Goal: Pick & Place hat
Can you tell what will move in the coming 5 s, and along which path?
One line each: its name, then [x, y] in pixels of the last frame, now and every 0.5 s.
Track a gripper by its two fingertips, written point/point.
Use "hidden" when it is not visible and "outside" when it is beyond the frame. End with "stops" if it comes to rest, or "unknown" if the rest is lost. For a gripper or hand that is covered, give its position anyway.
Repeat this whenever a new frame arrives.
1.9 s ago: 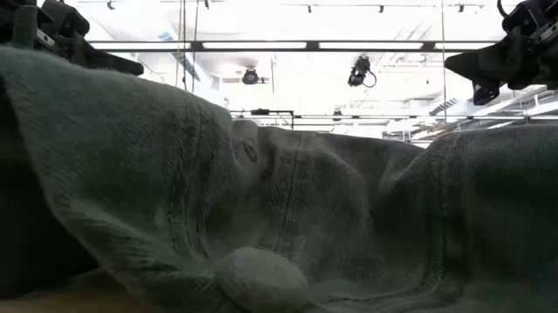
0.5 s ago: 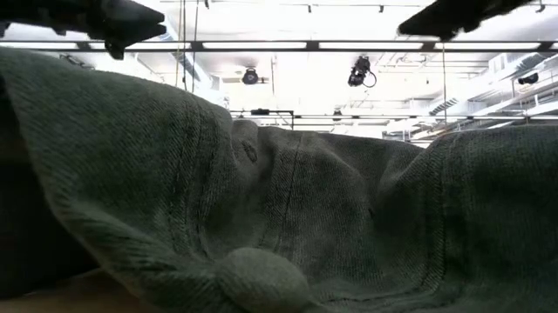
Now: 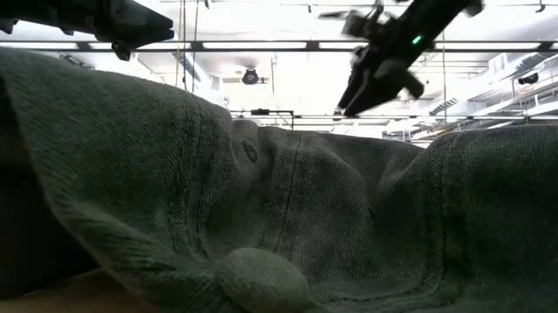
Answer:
dark gray sock: hidden hidden hidden [384, 63] [393, 83] [408, 117] [420, 143] [422, 146] [422, 146] hidden hidden
robot's left gripper: [175, 36]/[173, 28] [181, 51]/[180, 44] [186, 66]/[185, 60] [186, 69]/[185, 62] [186, 69]/[186, 62] [186, 69]/[186, 62] [186, 69]/[186, 62] [186, 69]/[185, 62] [186, 69]/[185, 62] [186, 71]/[185, 64] [184, 75]/[183, 69]
robot's right gripper: [343, 121]/[338, 111] [332, 185]/[325, 176] [321, 183]/[321, 182] [351, 63]/[351, 63] [421, 104]/[422, 104] [441, 136]/[442, 136] [439, 139]/[440, 138] [436, 142]/[443, 137] [392, 135]/[395, 130] [401, 156]/[402, 150] [424, 184]/[424, 180]

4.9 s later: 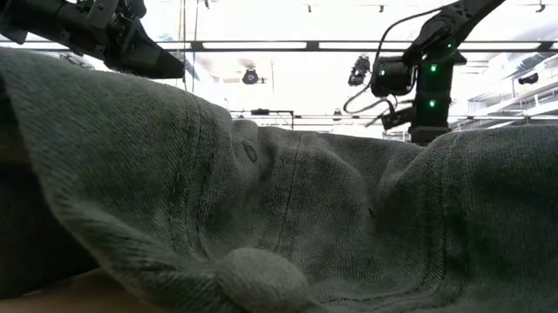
robot's left gripper: [184, 75]/[183, 68] [184, 76]/[183, 69] [184, 76]/[183, 69] [184, 76]/[183, 69] [184, 76]/[183, 69] [184, 76]/[183, 69] [188, 64]/[187, 56] [184, 85]/[184, 76] [130, 163]/[136, 160] [116, 169]/[120, 168] [130, 173]/[130, 173]
robot's right gripper: [424, 179]/[424, 176] [412, 151]/[412, 147] [486, 140]/[487, 135] [448, 162]/[448, 161] [413, 166]/[413, 166] [412, 181]/[412, 181] [400, 135]/[400, 134] [344, 94]/[343, 96] [326, 77]/[326, 79] [324, 88]/[324, 90] [305, 86]/[307, 89]

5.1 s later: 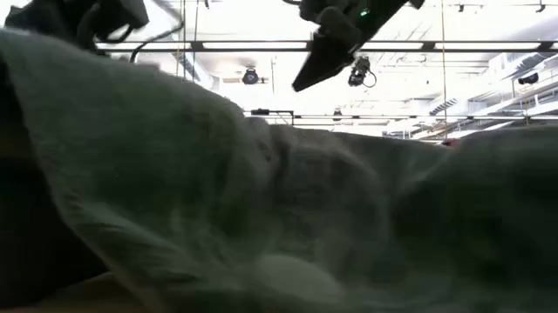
dark gray sock: hidden [244, 127] [263, 127] [266, 137] [308, 103] [368, 90] [394, 133] [411, 152] [414, 155] hidden hidden
robot's left gripper: [146, 159]/[147, 159] [200, 113]/[200, 113] [217, 99]/[217, 99] [217, 111]/[218, 111] [223, 74]/[232, 75] stops
robot's right gripper: [291, 87]/[292, 89] [218, 97]/[222, 97] [229, 116]/[233, 113] [241, 132]/[242, 131] [286, 120]/[287, 118] [382, 82]/[383, 82] [392, 135]/[392, 134] [406, 160]/[410, 155] [380, 121]/[385, 115] [365, 154]/[366, 153] [373, 178]/[373, 177]

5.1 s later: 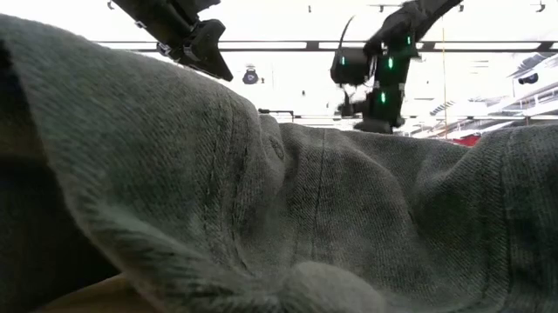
green denim cap: [307, 194] [307, 194] [307, 194] [307, 194] [307, 194] [307, 194] [307, 194] [307, 194] [307, 194] [329, 145] [357, 84]
robot's left gripper: [221, 75]/[230, 78] [219, 78]/[228, 80] [219, 78]/[228, 81] [219, 78]/[228, 81] [219, 78]/[228, 81] [225, 76]/[222, 66] [204, 66]/[194, 49] [179, 62]/[163, 35] [211, 76]/[198, 46] [210, 83]/[197, 55] [211, 81]/[200, 51]
robot's right gripper: [373, 165]/[374, 165] [434, 115]/[434, 115] [425, 152]/[425, 152] [413, 174]/[413, 174] [418, 167]/[420, 167] [389, 119]/[391, 119] [333, 74]/[327, 86] [333, 30]/[315, 57] [324, 90]/[302, 122] [317, 172]/[310, 177] [324, 60]/[324, 60]

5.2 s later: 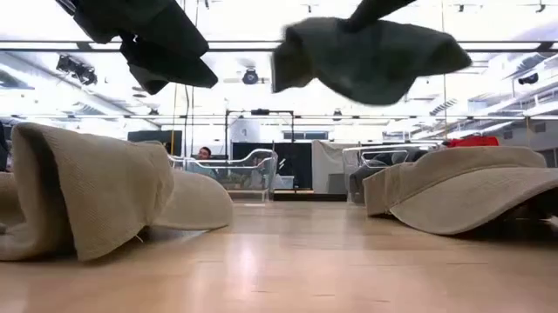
dark gray sock: [380, 174] [380, 174] [378, 181] [377, 186] stops
green denim cap: [368, 59] [393, 84] [390, 145] [388, 163] stops
robot's left gripper: [212, 81]/[201, 52] [214, 82]/[203, 53] [214, 82]/[204, 53] [214, 82]/[204, 53] [214, 82]/[204, 52] [214, 82]/[206, 53] [216, 82]/[208, 54] [217, 76]/[209, 47] [220, 71]/[212, 41] stops
robot's right gripper: [346, 32]/[346, 32] [389, 63]/[389, 63] [388, 122]/[388, 122] [388, 150]/[388, 146] [395, 122]/[396, 116] [408, 151]/[408, 151] [405, 164]/[405, 164] [378, 120]/[380, 119] [401, 60]/[389, 74] [439, 149]/[426, 148] [444, 195]/[437, 193]

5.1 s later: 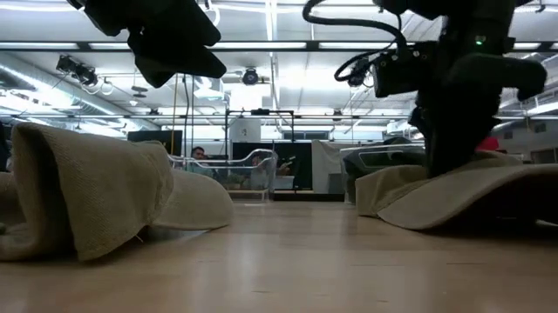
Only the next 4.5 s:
beige visor hat: [457, 190] [333, 88] [272, 80] [243, 125] [248, 143] [245, 170] [245, 170] [245, 170] [243, 170] [243, 161]
robot's left gripper: [222, 72]/[215, 42] [224, 77]/[221, 52] [182, 74]/[179, 59] [176, 89]/[175, 80] [175, 90]/[176, 80] [183, 92]/[190, 84] [213, 99]/[224, 97] [233, 131]/[241, 129] [244, 153]/[252, 154] [247, 151]/[247, 151]
robot's right gripper: [433, 190]/[430, 190] [317, 69]/[317, 69] [263, 58]/[263, 58] [241, 102]/[241, 101] [245, 121]/[246, 121] [245, 121]/[252, 120] [285, 45]/[288, 51] outside/[326, 13] [333, 0]/[329, 14] [339, 7]/[335, 20]

